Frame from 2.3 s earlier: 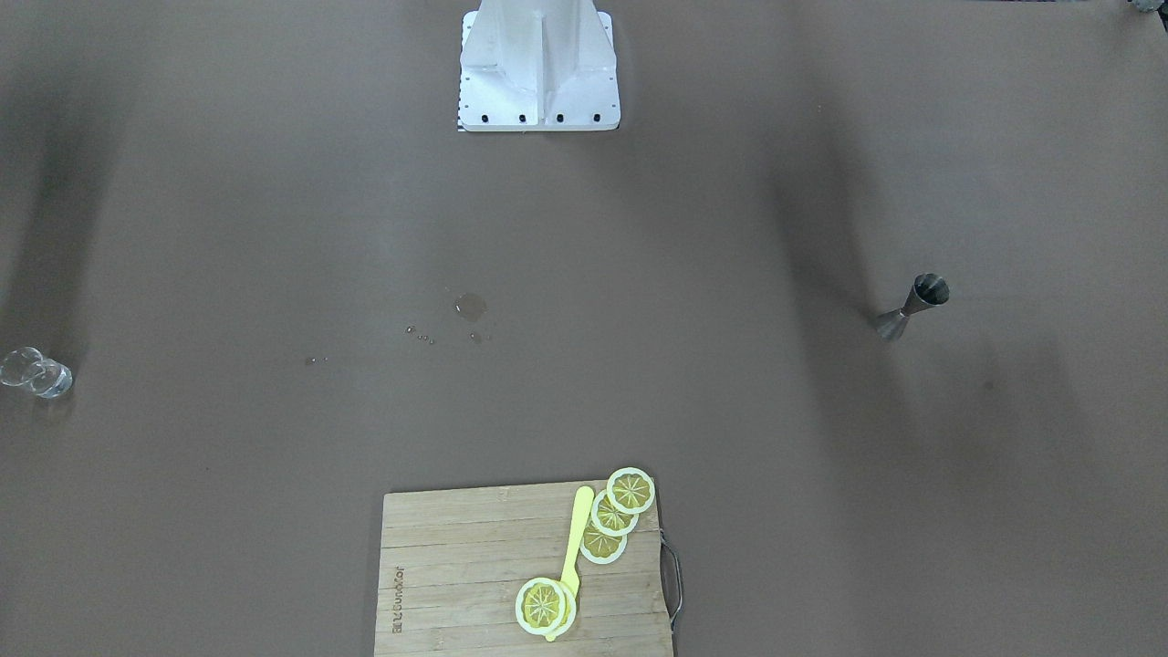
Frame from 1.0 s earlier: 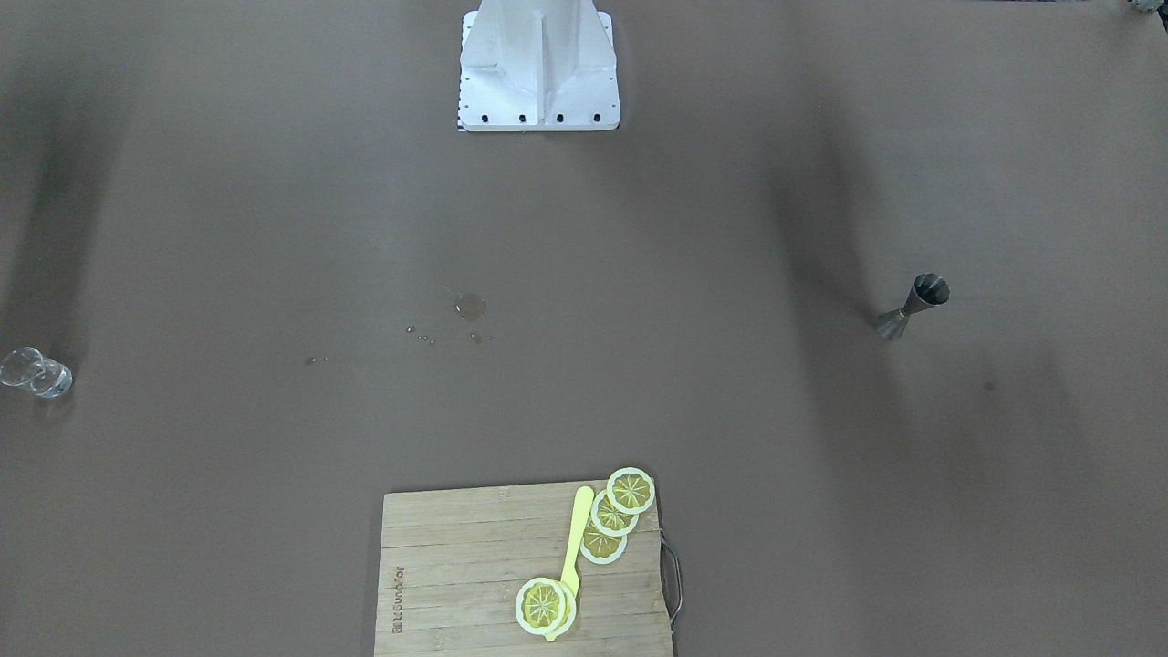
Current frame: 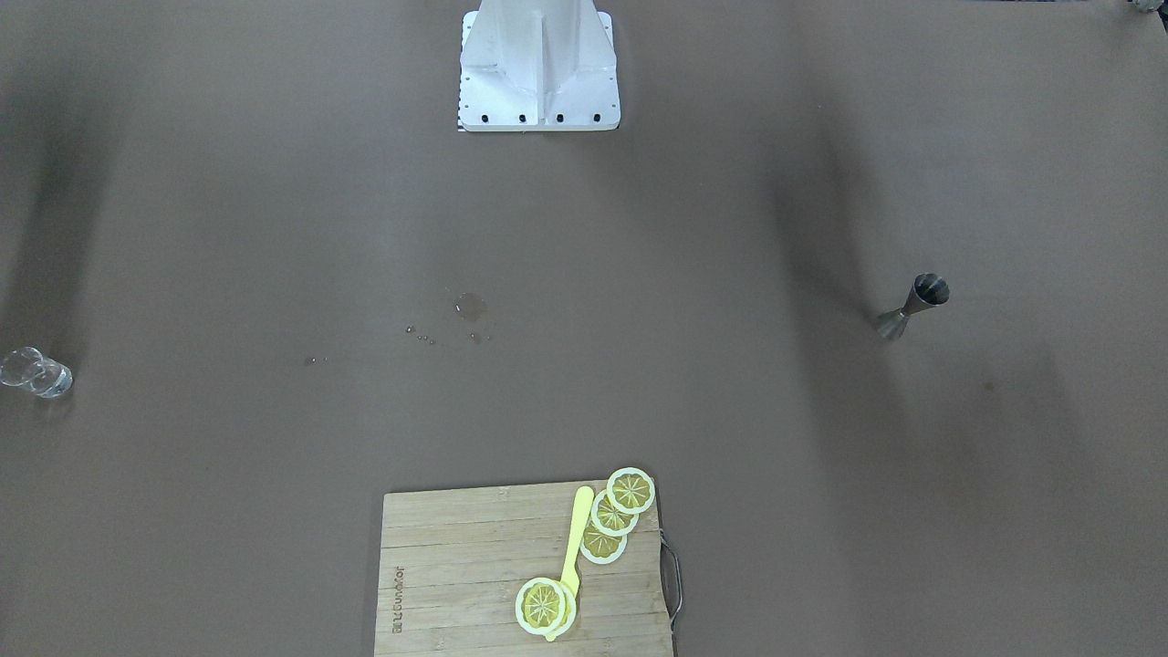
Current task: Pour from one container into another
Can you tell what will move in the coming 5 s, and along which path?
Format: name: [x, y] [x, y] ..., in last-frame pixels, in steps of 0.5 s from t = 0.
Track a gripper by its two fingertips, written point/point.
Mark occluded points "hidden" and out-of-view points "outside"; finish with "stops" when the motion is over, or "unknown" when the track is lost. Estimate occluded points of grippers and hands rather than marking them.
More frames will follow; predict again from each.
robot's left gripper: outside outside outside outside outside outside outside/[1135, 210] [1166, 230]/[1083, 226] [1130, 236]/[1046, 231] [1089, 243]/[1006, 236] [1046, 265]/[968, 257]

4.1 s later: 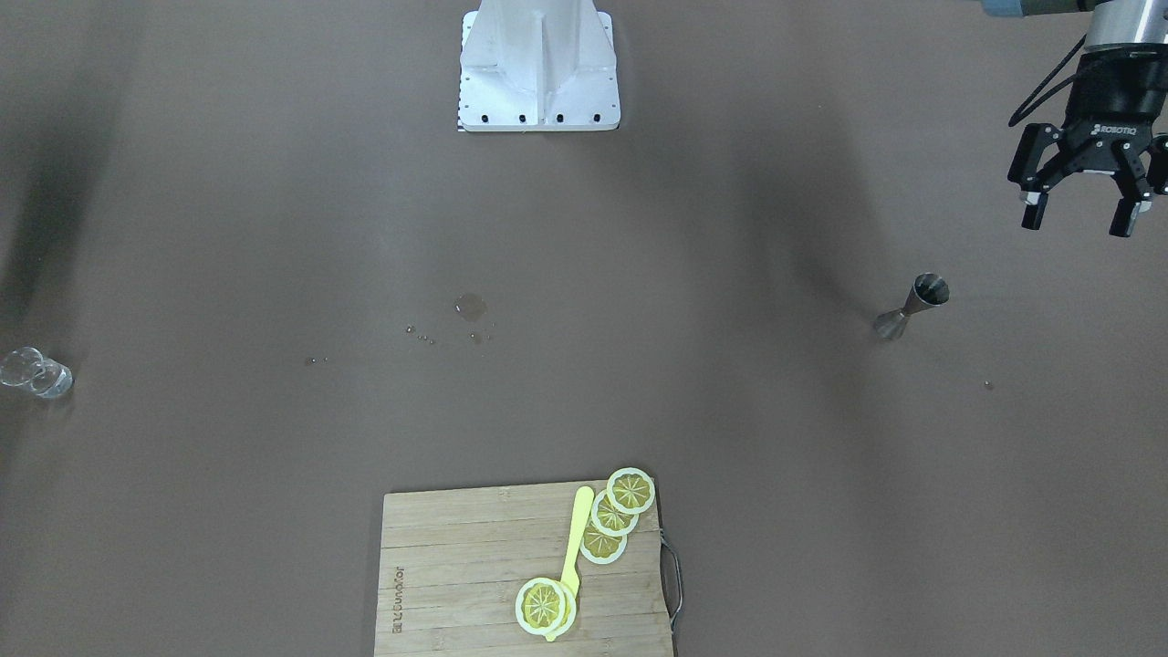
robot's left gripper: [1117, 237]/[1034, 231] [1077, 250]/[995, 243] [1033, 269]/[957, 262] [983, 280]/[913, 272] [974, 283]/[908, 274] [964, 292]/[900, 285] [955, 290]/[894, 283] [952, 289]/[891, 282] [949, 292]/[889, 286] [942, 299]/[881, 295] [941, 306]/[879, 303]
robot's right gripper: outside outside outside outside outside outside [10, 330]/outside [33, 347]/outside [34, 341]/outside [28, 334]/outside [16, 341]/outside

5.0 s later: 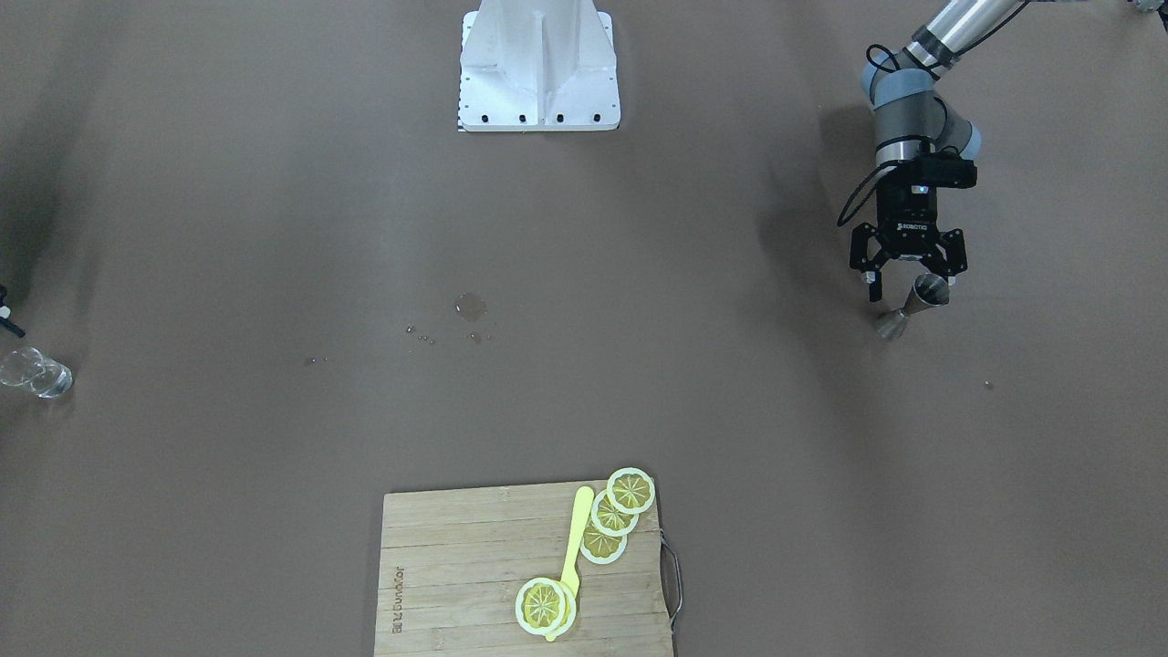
small clear glass cup: [36, 374] [36, 374] [36, 374] [36, 374] [36, 374] [36, 374] [36, 374] [35, 373] [44, 371] [61, 369] [79, 367]
robot's left gripper: [940, 306]/[879, 303] [938, 318]/[877, 316] [940, 321]/[880, 319] [940, 320]/[880, 318] [935, 321]/[882, 319] [938, 323]/[899, 322] [941, 323]/[901, 323] [936, 325]/[908, 325] [926, 324]/[909, 324] [926, 312]/[912, 312] [921, 307]/[906, 307]
robot's right gripper: [16, 341]/outside [36, 344]/outside [63, 340]/[2, 393] [70, 338]/[12, 392] [69, 342]/[11, 395] [62, 351]/[2, 402] [60, 361]/[6, 406] [57, 370]/[18, 402] [61, 368]/[27, 398] [75, 358]/[42, 390] [101, 362]/[69, 396]

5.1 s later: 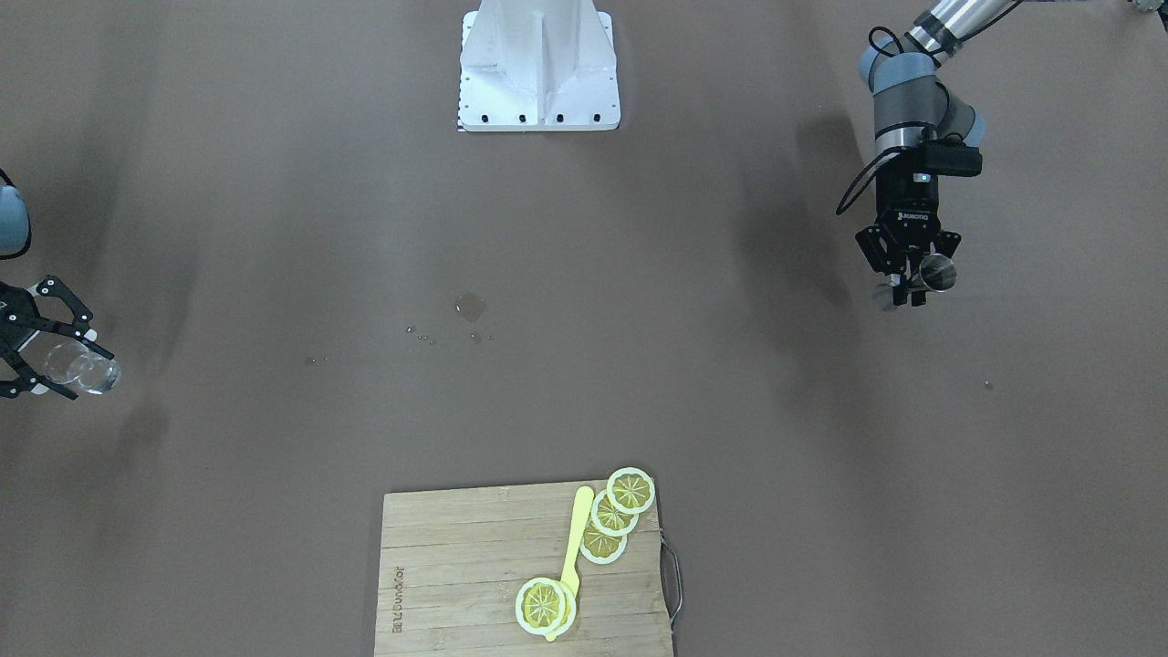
small clear glass cup: [82, 367] [86, 364] [93, 361] [140, 361] [189, 358] [248, 332] [306, 306] [332, 295] [356, 285] [374, 268] [391, 252]
steel double-cone jigger: [916, 283] [884, 271] [850, 259] [798, 258] [745, 261] [687, 288] [628, 314] [587, 320] [547, 325] [516, 315] [486, 306]
robot's left gripper: [917, 307]/[902, 306] [878, 300]/[864, 298] [844, 287]/[829, 284] [798, 281]/[783, 275] [739, 290]/[725, 282] [681, 317]/[669, 308] [630, 343]/[621, 332] [587, 352]/[582, 340] [543, 348]/[541, 335] [503, 332]/[502, 319] [482, 329]/[481, 316]
robot's right gripper: [107, 363]/[75, 398] [120, 359]/[85, 395] [122, 359]/[86, 396] [164, 367]/[126, 403] [230, 361]/[194, 397] [291, 335]/[259, 372] [341, 304]/[314, 342] [365, 290]/[345, 329] [384, 281]/[365, 320] [400, 272]/[382, 311] [417, 248]/[400, 286]

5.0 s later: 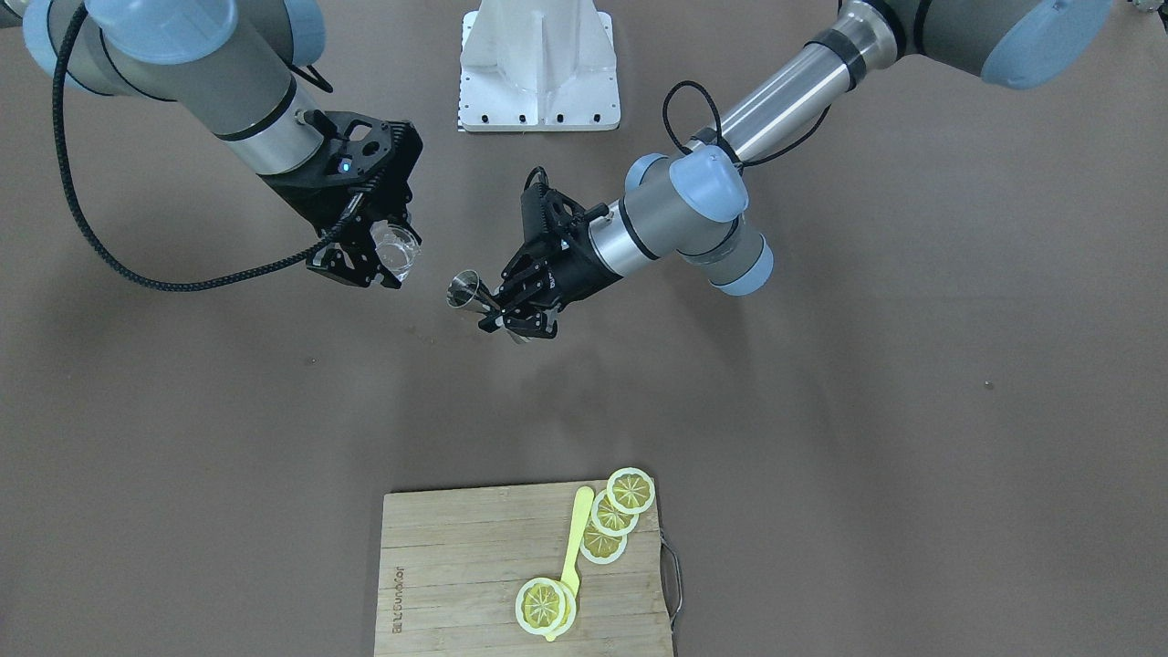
steel double-cone jigger: [487, 307] [477, 303] [466, 300] stops
robot's left gripper: [483, 329]/[482, 316] [469, 329]/[468, 316] [456, 323]/[454, 310] stops

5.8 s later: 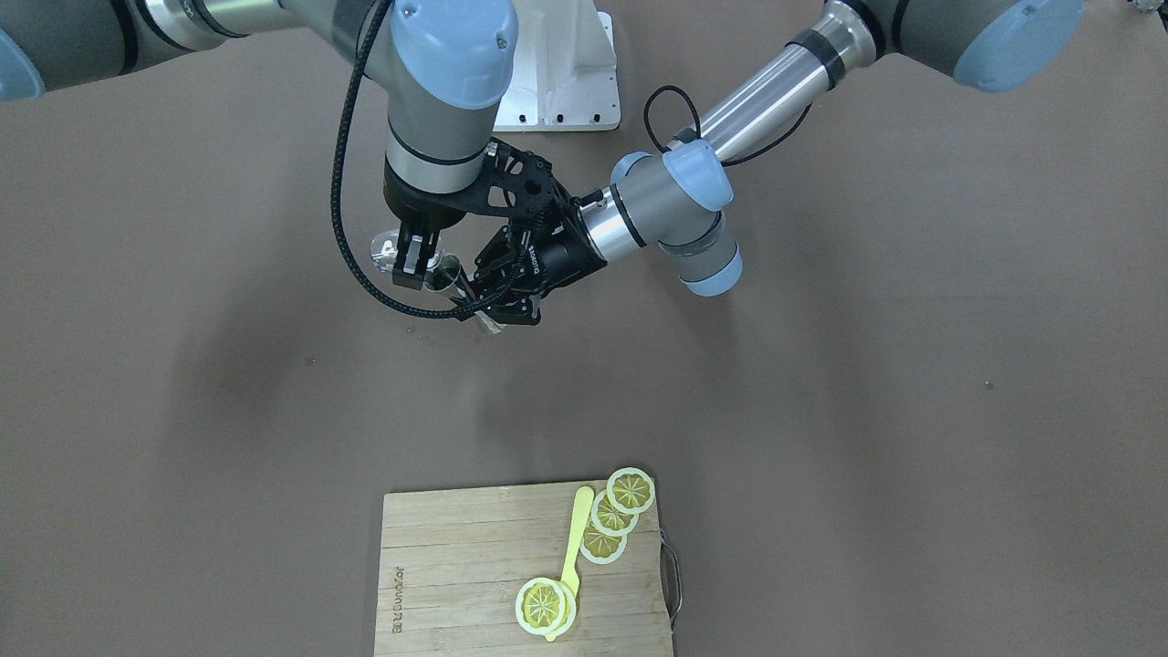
small clear glass cup: [409, 256] [407, 251] [404, 248] [402, 246] [400, 245] [401, 247] [400, 247] [399, 245] [390, 247] [377, 251] [364, 255]
robot's right gripper: [422, 241]/[413, 281] [419, 237]/[410, 277] [416, 233]/[408, 273] [413, 231]/[405, 272] [411, 231]/[403, 271] [413, 233]/[407, 274] [412, 234]/[406, 275] [411, 230]/[405, 272] [407, 227]/[400, 268] [400, 229]/[394, 269] [391, 249]/[384, 289]

